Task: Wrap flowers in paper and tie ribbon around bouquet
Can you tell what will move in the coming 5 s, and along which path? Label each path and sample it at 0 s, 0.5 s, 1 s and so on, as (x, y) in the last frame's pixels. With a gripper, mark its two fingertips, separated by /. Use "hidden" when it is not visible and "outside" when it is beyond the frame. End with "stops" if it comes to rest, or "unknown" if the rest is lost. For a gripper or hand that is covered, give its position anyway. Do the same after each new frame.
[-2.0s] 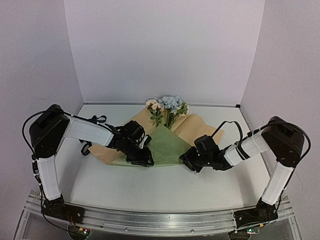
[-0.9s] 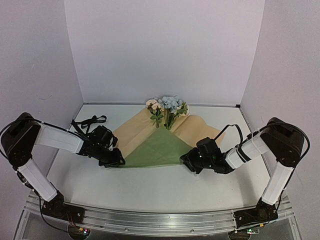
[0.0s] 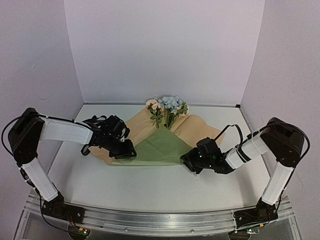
green and tan wrapping paper: (159, 142) (159, 142) (161, 141) (161, 141) (161, 141) (161, 141) (160, 142) (161, 149) (162, 149) (162, 150) (159, 150)
blue and peach flower bouquet: (167, 114) (168, 114) (170, 114) (170, 114) (169, 114) (169, 114) (169, 115) (169, 118) (169, 119) stops
left gripper: (136, 155)/(134, 157) (137, 160)/(135, 162) (138, 158)/(136, 161) (138, 158)/(136, 161) (138, 159)/(136, 161) (137, 159)/(135, 162) (136, 160)/(134, 162) (134, 168)/(132, 170) (154, 156)/(153, 159) (177, 170)/(176, 172) (182, 172)/(180, 174)
right gripper: (180, 157)/(183, 162) (181, 157)/(184, 162) (193, 155)/(195, 163) (209, 152)/(210, 162) (213, 153)/(215, 162) (209, 157)/(211, 163) (206, 160)/(207, 164) (207, 169)/(209, 172) (208, 171)/(210, 174) (210, 172)/(212, 175) (206, 168)/(207, 170)

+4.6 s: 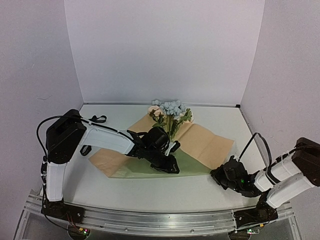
green and tan wrapping paper: (162, 151) (158, 150) (154, 150) (151, 150) (150, 151) (152, 152) (157, 154) (157, 154) (153, 156) (149, 158) (149, 158)
blue and peach flower bouquet: (170, 121) (170, 121) (171, 121) (171, 121) (171, 122) (173, 123) (174, 124) (174, 124) (176, 126) stops
left gripper: (179, 171)/(178, 173) (183, 172)/(181, 174) (186, 173)/(184, 176) (188, 174)/(186, 176) (185, 171)/(183, 173) (167, 158)/(166, 160) (143, 176)/(142, 178) (146, 181)/(144, 184) (147, 180)/(145, 182) (148, 171)/(146, 174) (151, 137)/(150, 140)
right gripper: (210, 173)/(212, 175) (205, 167)/(207, 170) (200, 161)/(201, 164) (196, 158)/(197, 161) (196, 161)/(197, 164) (201, 164)/(202, 166) (211, 163)/(210, 167) (208, 164)/(207, 168) (187, 168)/(187, 171) (168, 171)/(169, 174) (166, 173)/(166, 175)

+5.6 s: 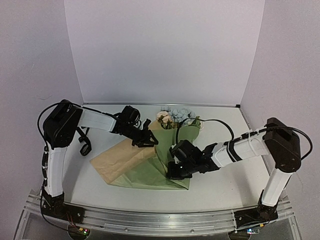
green and tan wrapping paper: (149, 158) (148, 159) (147, 160) (145, 161) (143, 162) stops
blue and peach flower bouquet: (178, 127) (177, 127) (175, 128) (173, 129) (170, 129) stops
left gripper: (158, 143)/(154, 146) (155, 145)/(153, 147) (153, 149)/(151, 151) (151, 148)/(149, 150) (146, 149)/(144, 151) (151, 136)/(149, 139) (154, 154)/(152, 157) (155, 173)/(153, 175) (154, 173)/(153, 175) (161, 165)/(160, 167) (161, 171)/(159, 174)
right gripper: (166, 174)/(167, 177) (167, 173)/(169, 177) (167, 170)/(171, 175) (173, 178)/(177, 181) (174, 179)/(177, 182) (175, 179)/(177, 182) (174, 179)/(177, 182) (172, 171)/(180, 175) (171, 159)/(176, 164) (170, 158)/(175, 163) (178, 147)/(185, 153)

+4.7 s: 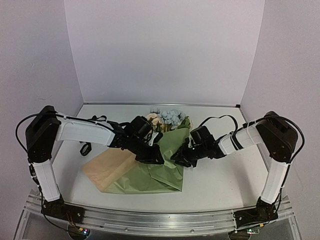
left gripper: (164, 161)/(162, 164) (159, 176)/(157, 179) (158, 177)/(157, 179) (158, 177)/(157, 179) (158, 177)/(156, 179) stops
right gripper: (170, 158)/(175, 163) (182, 141)/(190, 148) (182, 135)/(189, 140) (184, 134)/(188, 137) (185, 132)/(187, 135) (188, 131)/(191, 135) (188, 134)/(195, 139) (175, 144)/(181, 151) (182, 132)/(187, 141) (183, 130)/(187, 137) (183, 131)/(187, 135)

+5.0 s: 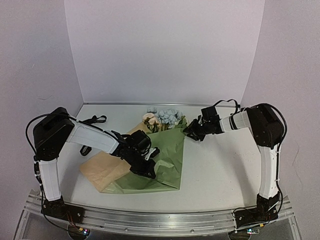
green and tan wrapping paper: (141, 162) (140, 160) (141, 160) (142, 160) (142, 160) (142, 160) (142, 160) (142, 160) (143, 159) (143, 159) (145, 155)
left gripper: (155, 176)/(154, 179) (154, 175)/(152, 178) (154, 175)/(152, 178) (153, 173)/(151, 175) (148, 165)/(146, 167) (121, 187)/(117, 190) (111, 182)/(105, 189) (109, 181)/(102, 188) (107, 181)/(103, 186) (106, 182)/(104, 185) (112, 174)/(111, 176)
right gripper: (182, 131)/(186, 135) (184, 132)/(187, 135) (187, 133)/(189, 135) (190, 126)/(196, 131) (165, 162)/(171, 165) (156, 170)/(159, 173) (154, 173)/(157, 175) (152, 177)/(156, 180) (151, 180)/(155, 182) (150, 182)/(154, 185) (149, 182)/(152, 185)

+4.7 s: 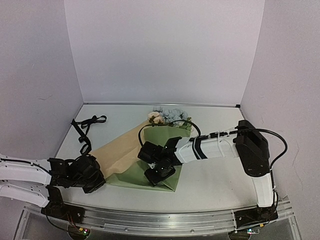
green and tan wrapping paper: (143, 158) (146, 154) (149, 151) (151, 151) (153, 151) (160, 151) (165, 154) (163, 154) (151, 155) (145, 158) (145, 159)
left gripper: (106, 181)/(103, 184) (116, 170)/(114, 173) (126, 160)/(125, 162) (136, 160)/(135, 162) (146, 160)/(145, 163) (161, 161)/(159, 164) (170, 167)/(168, 169) (169, 164)/(168, 166) (156, 142)/(156, 144) (121, 144)/(117, 150) (112, 170)/(102, 179)
right gripper: (150, 182)/(154, 185) (148, 182)/(151, 185) (146, 182)/(149, 185) (154, 175)/(157, 178) (162, 169)/(166, 172) (167, 169)/(172, 172) (176, 163)/(181, 169) (169, 159)/(174, 164) (169, 162)/(173, 166) (158, 166)/(162, 170) (150, 173)/(154, 176)

